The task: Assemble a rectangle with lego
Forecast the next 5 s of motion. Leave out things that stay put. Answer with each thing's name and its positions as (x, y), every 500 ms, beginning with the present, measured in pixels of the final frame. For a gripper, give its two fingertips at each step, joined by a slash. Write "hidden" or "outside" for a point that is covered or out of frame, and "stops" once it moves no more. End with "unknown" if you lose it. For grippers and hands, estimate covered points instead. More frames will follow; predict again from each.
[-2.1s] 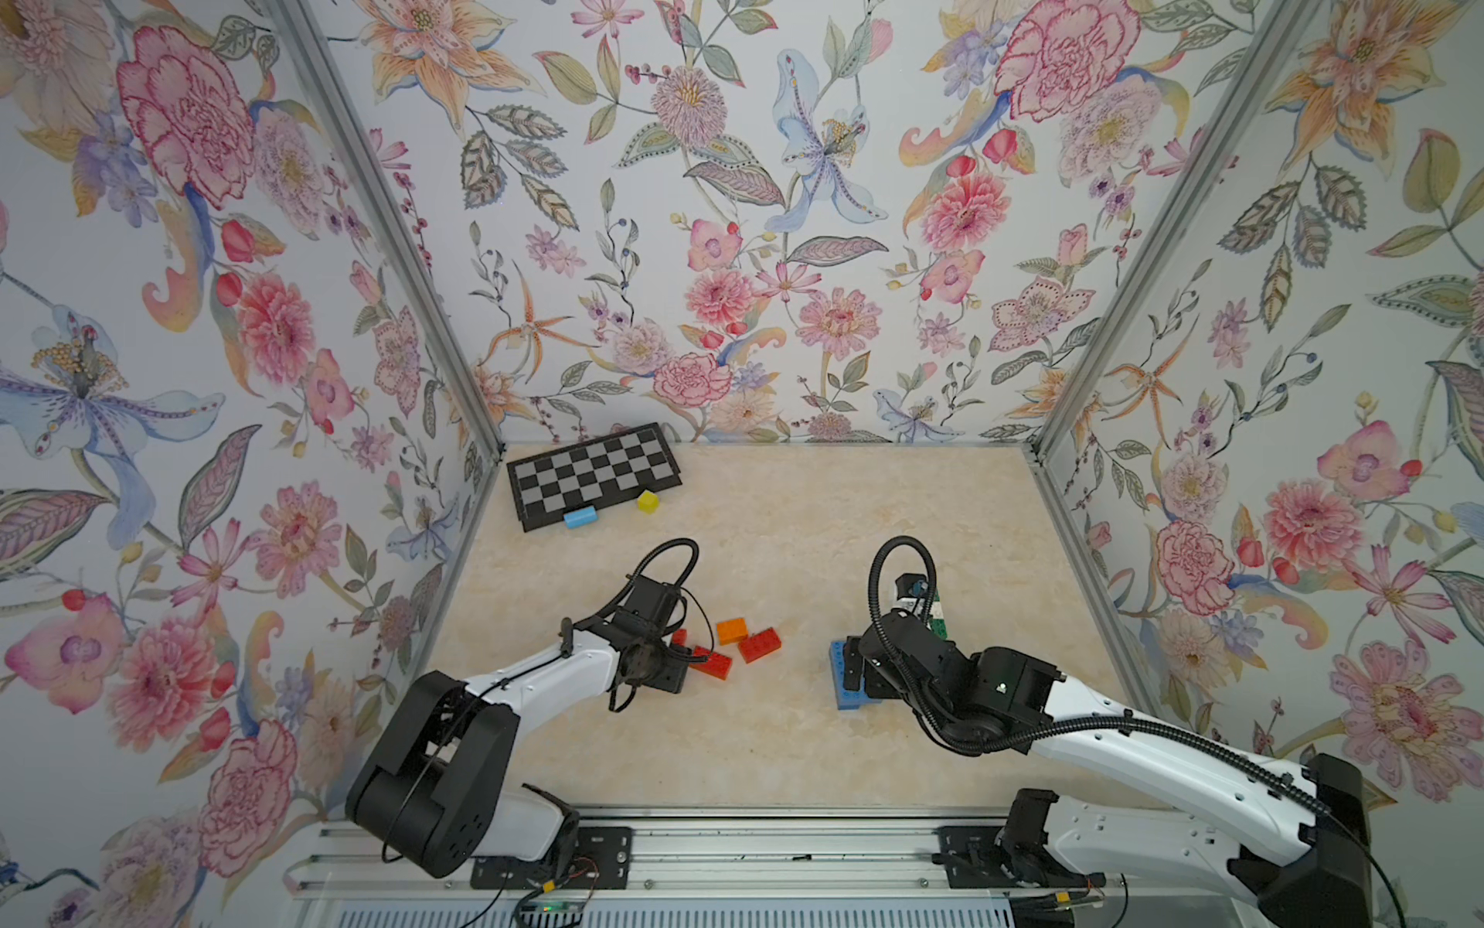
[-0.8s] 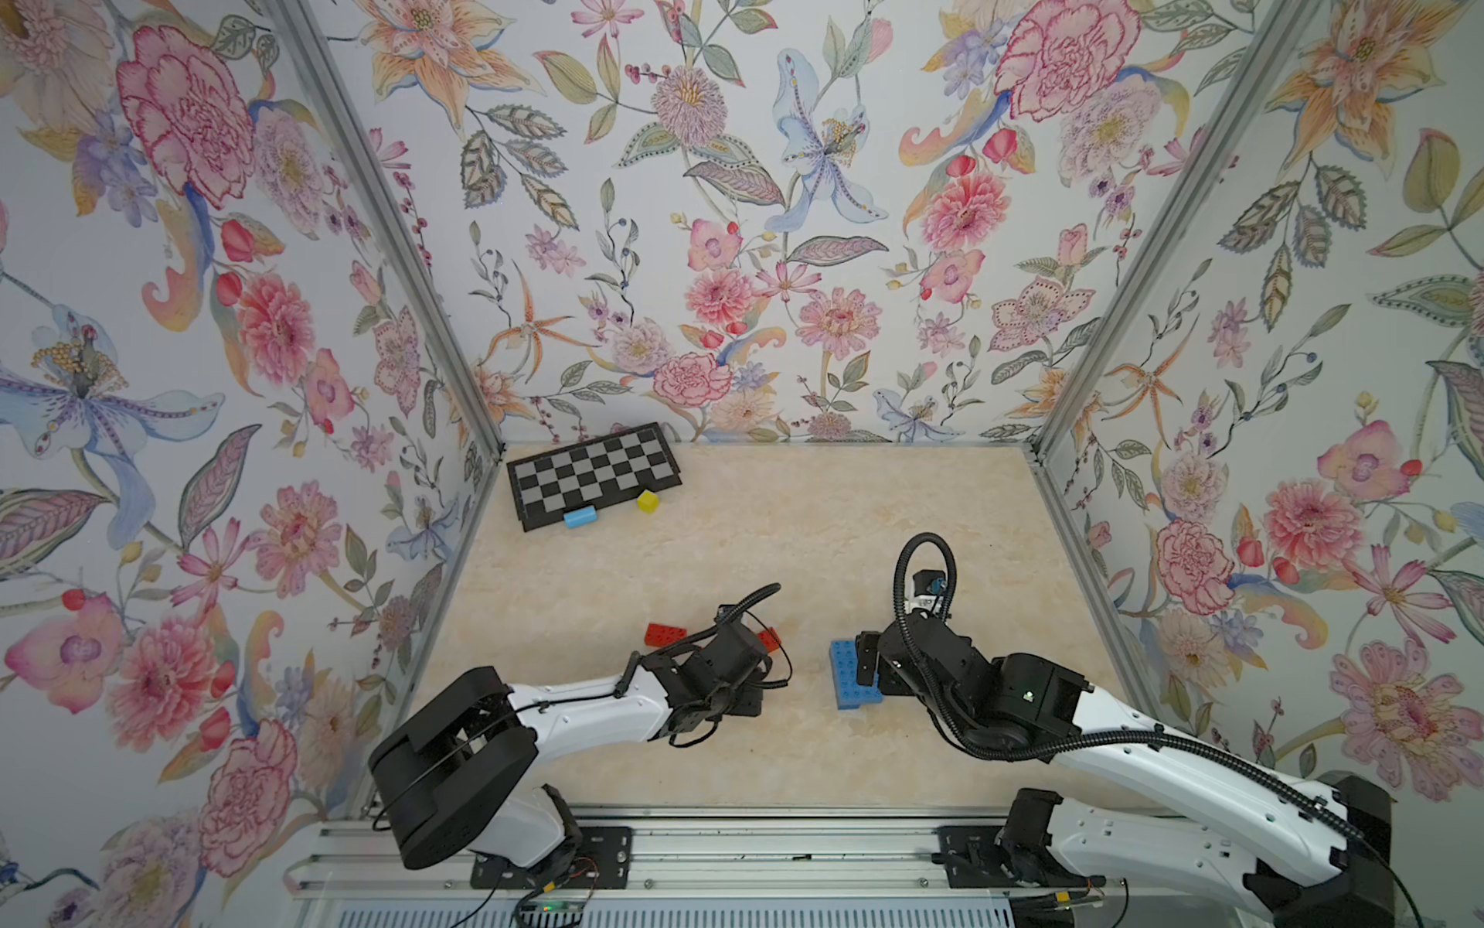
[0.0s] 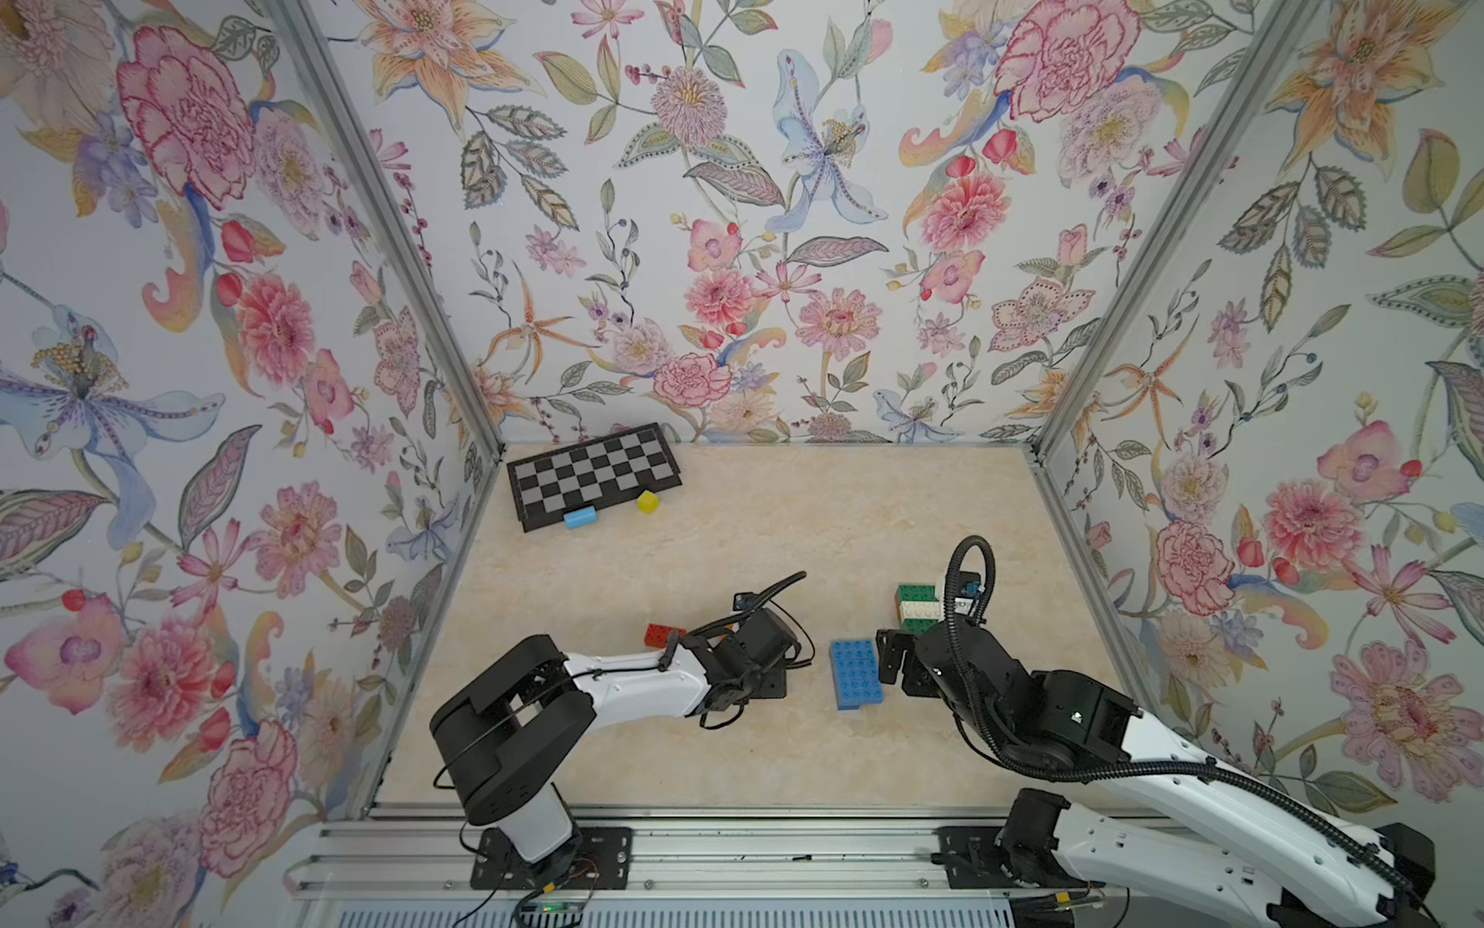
robot's left gripper: (748, 673)/(783, 672) (739, 583)/(781, 591) (700, 598)/(738, 625) (701, 613)/(733, 641) (707, 614)/(738, 640) (719, 616)/(734, 626) (737, 621)/(755, 626) (754, 705)/(774, 708) (757, 707)/(776, 711) (752, 700)/(772, 704) (749, 697)/(774, 702)

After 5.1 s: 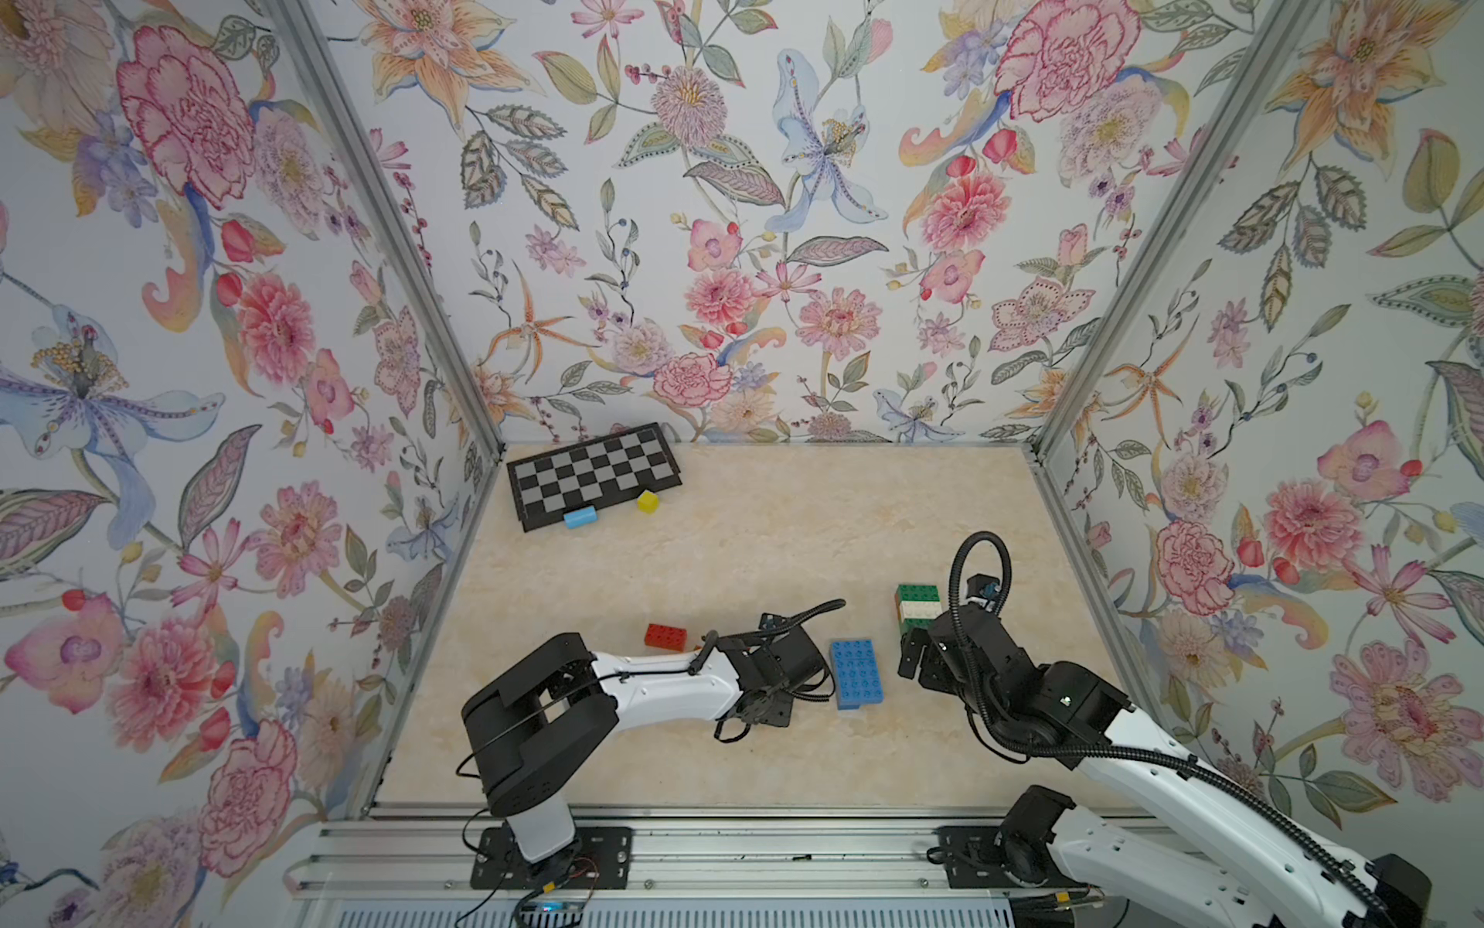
robot's left gripper: (749, 697)/(775, 702) (740, 683)/(786, 693) (686, 621)/(749, 619) (592, 634)/(650, 610) (596, 633)/(651, 608) stops
robot's right gripper: (904, 639)/(968, 654) (901, 642)/(965, 656) (853, 638)/(909, 640) (746, 652)/(804, 635) (732, 650)/(785, 630) (735, 651)/(782, 633) (737, 647)/(777, 633) (740, 638)/(775, 629) (747, 630)/(786, 632) (751, 679)/(790, 686) (758, 673)/(797, 682)

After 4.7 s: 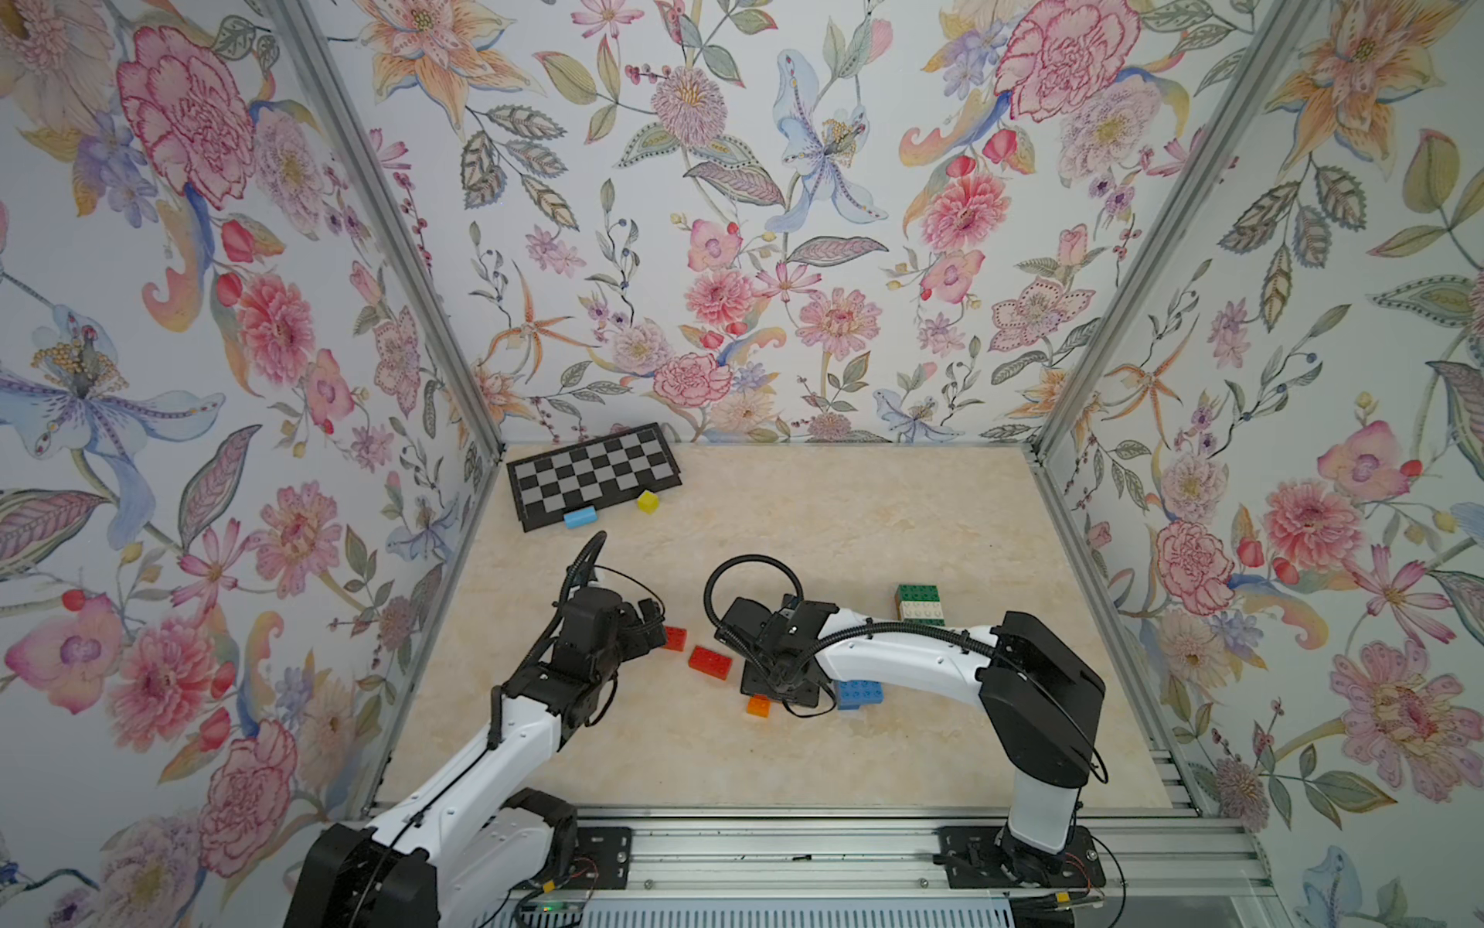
robot's right gripper: (755, 681)/(793, 689) (753, 670)/(791, 679) (754, 670)/(792, 678) (756, 673)/(795, 681) (756, 675)/(794, 682) (754, 673)/(792, 674) (750, 668)/(787, 659) (732, 662)/(789, 648) (700, 649)/(757, 639) (662, 688)/(721, 678) (677, 686)/(735, 679)

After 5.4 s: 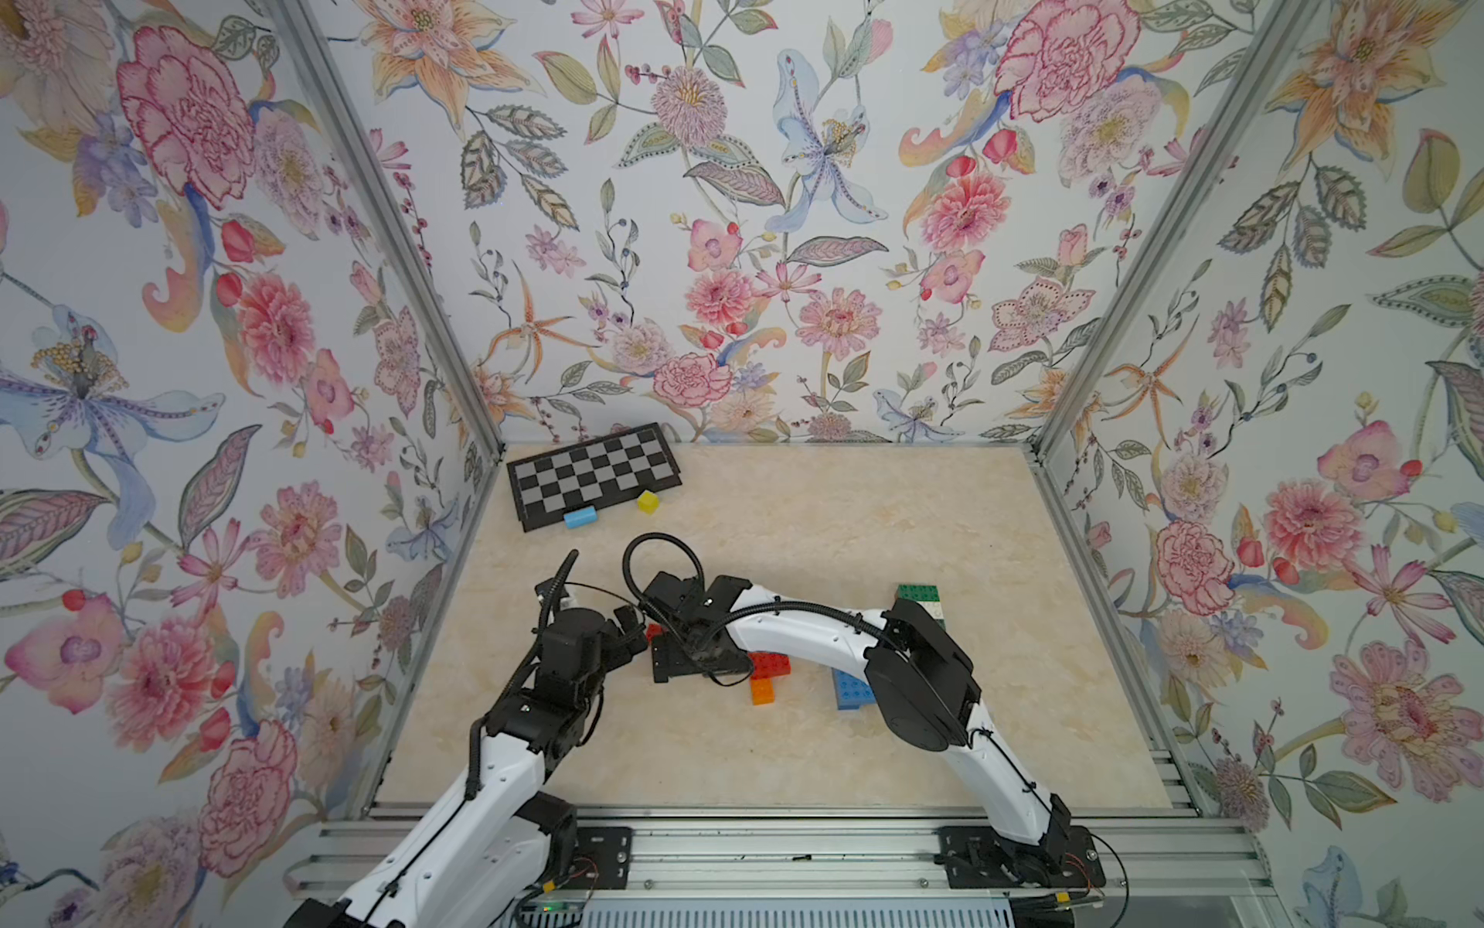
robot's right gripper: (663, 671)/(720, 665) (667, 659)/(714, 652) (675, 653)/(711, 647) (702, 612)/(740, 606) (756, 618)/(794, 610) (747, 638)/(783, 628) (744, 644)/(779, 635) stops

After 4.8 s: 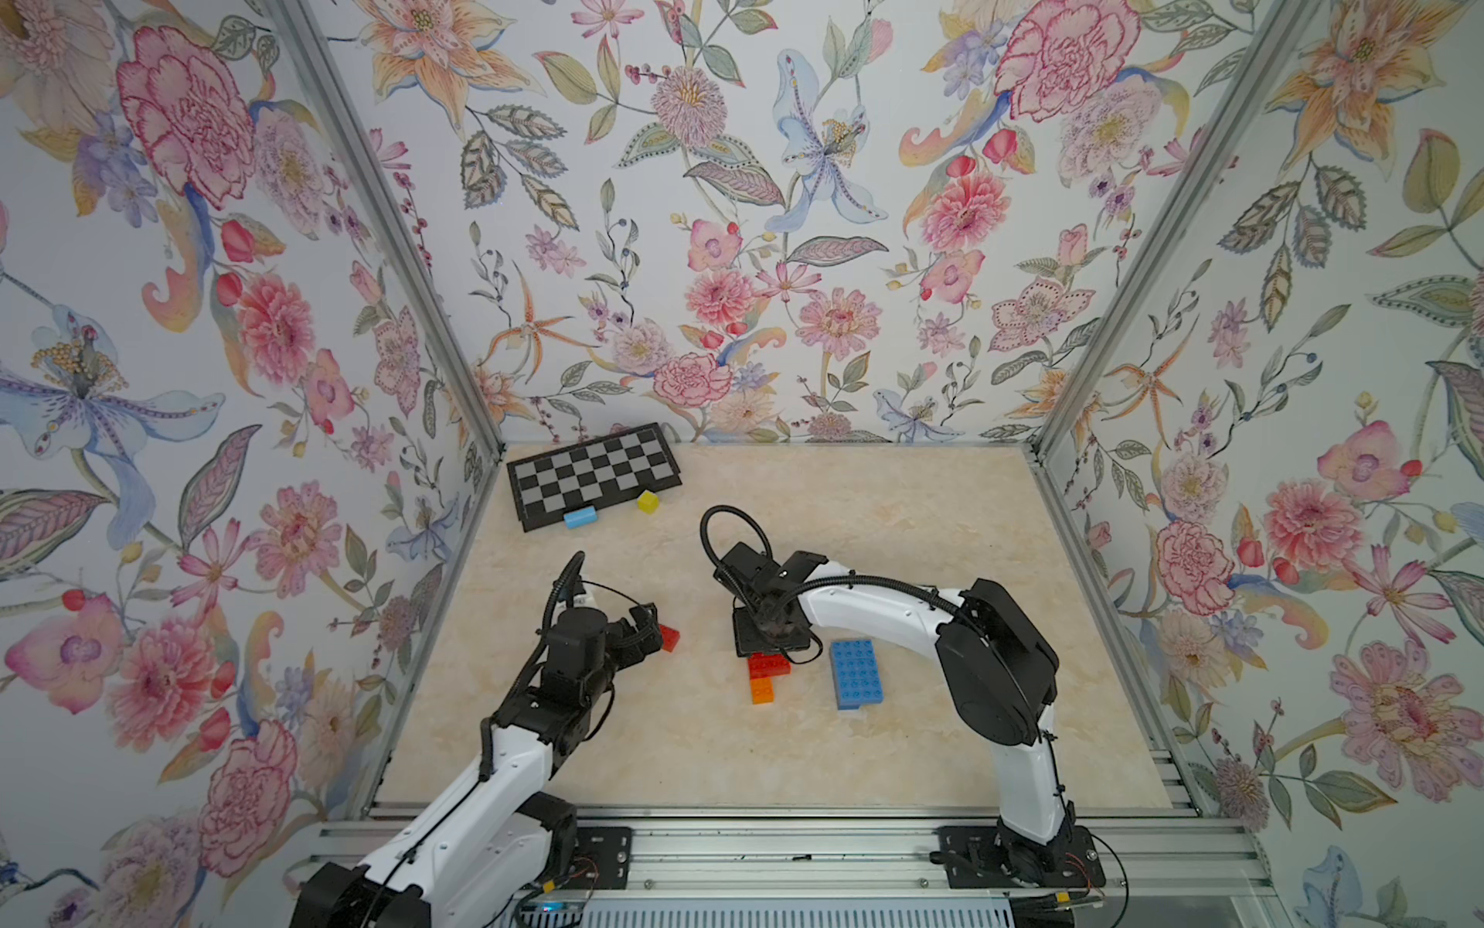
robot's left gripper: (603, 628)/(654, 607) (603, 629)/(654, 608) (604, 631)/(654, 610) (604, 631)/(655, 610) (608, 597)/(665, 588) (629, 612)/(683, 617) (641, 620)/(689, 628) (649, 632)/(686, 637) (669, 688)/(707, 689) (689, 706)/(731, 703) (705, 715)/(753, 714)
robot's right gripper: (744, 646)/(781, 642) (744, 648)/(781, 645) (743, 648)/(780, 645) (740, 650)/(792, 644) (746, 617)/(806, 615) (785, 621)/(849, 621) (791, 618)/(856, 619) (793, 615)/(858, 617) (796, 634)/(860, 634) (796, 658)/(860, 654) (799, 667)/(862, 667)

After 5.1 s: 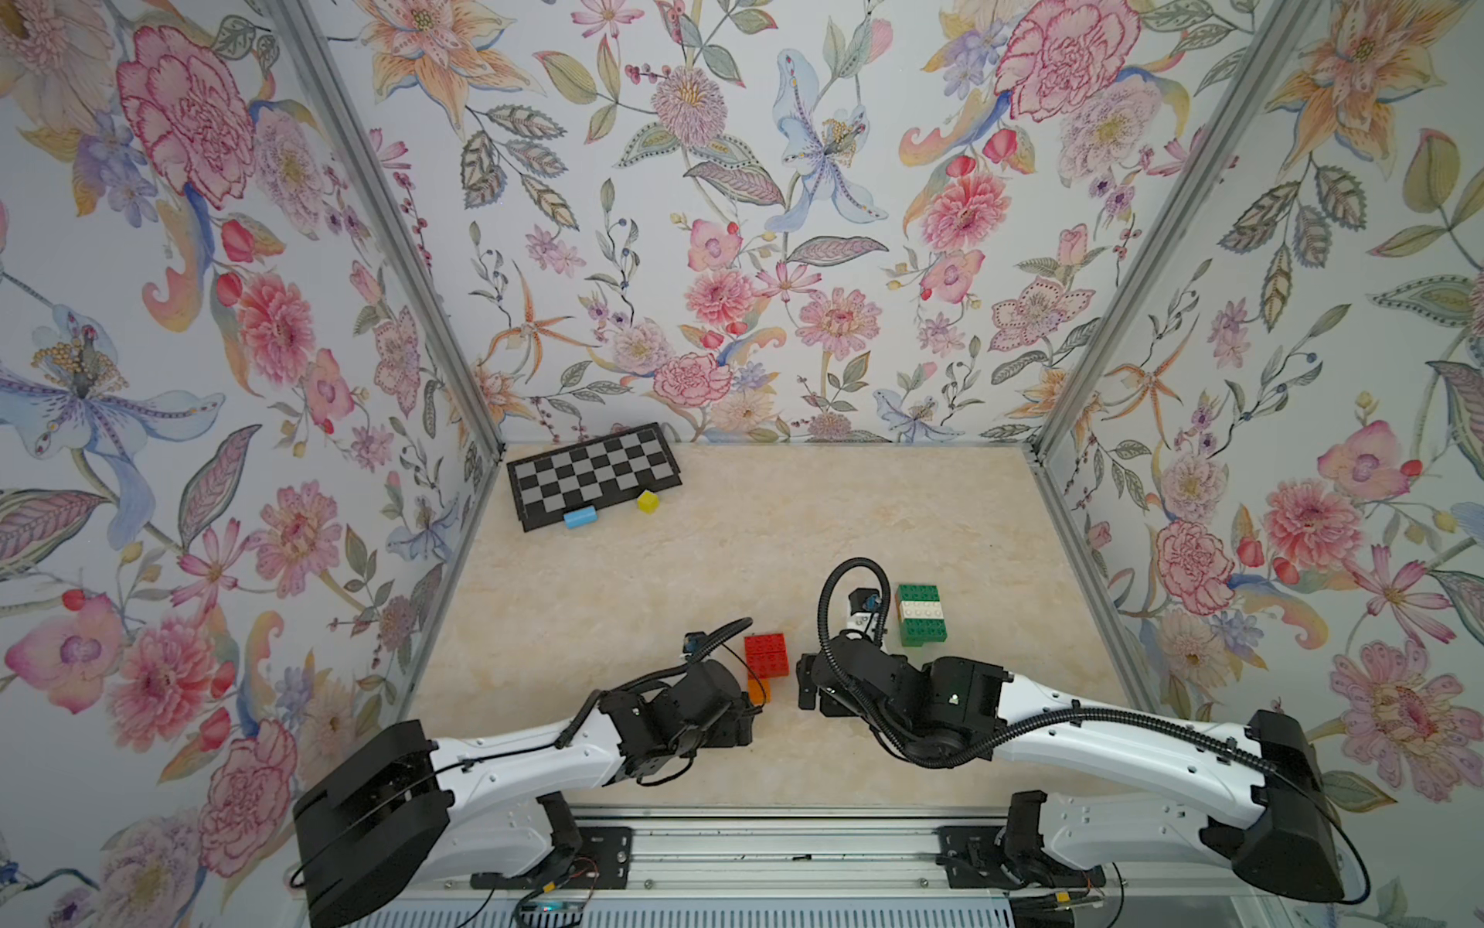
robot's left gripper: (705, 714)/(754, 712) (619, 656)/(673, 635) (591, 663)/(645, 637) (587, 664)/(638, 637) (589, 665)/(640, 638) (590, 666)/(640, 639) (594, 663)/(646, 639) (605, 656)/(657, 635) stops
robot's right gripper: (798, 668)/(861, 669) (738, 716)/(799, 705) (700, 739)/(755, 722) (693, 728)/(742, 714) (691, 723)/(735, 709) (697, 719)/(735, 707) (726, 703)/(767, 695) (756, 685)/(797, 681) stops

